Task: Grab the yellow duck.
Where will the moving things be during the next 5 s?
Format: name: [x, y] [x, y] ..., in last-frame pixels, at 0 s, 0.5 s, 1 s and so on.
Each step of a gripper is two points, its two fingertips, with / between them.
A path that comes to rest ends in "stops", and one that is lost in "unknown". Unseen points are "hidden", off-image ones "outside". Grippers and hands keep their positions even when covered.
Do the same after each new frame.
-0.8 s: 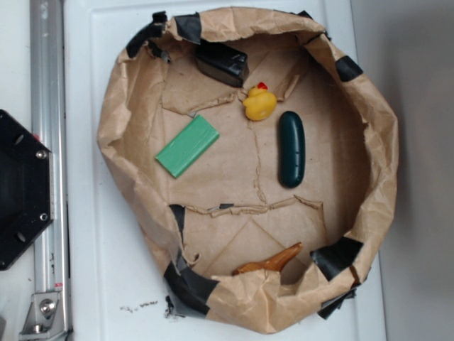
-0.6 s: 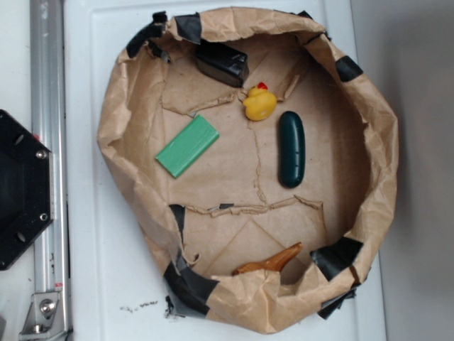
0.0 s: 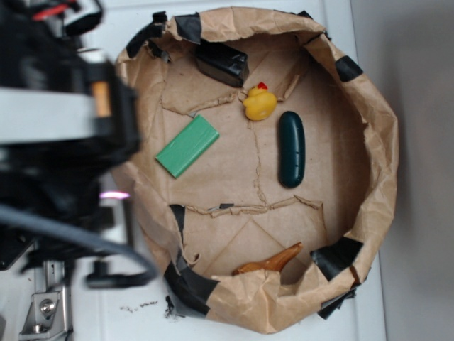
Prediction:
black robot gripper: [110, 206]/[110, 71] [230, 203]/[245, 96] [246, 189]/[263, 96] [258, 174]/[277, 93] [251, 154]/[271, 77] [248, 144]/[268, 70] [247, 142]/[268, 69] [250, 137]/[267, 72] [254, 126]/[266, 85] [254, 135]/[263, 101] [253, 148]/[262, 111]

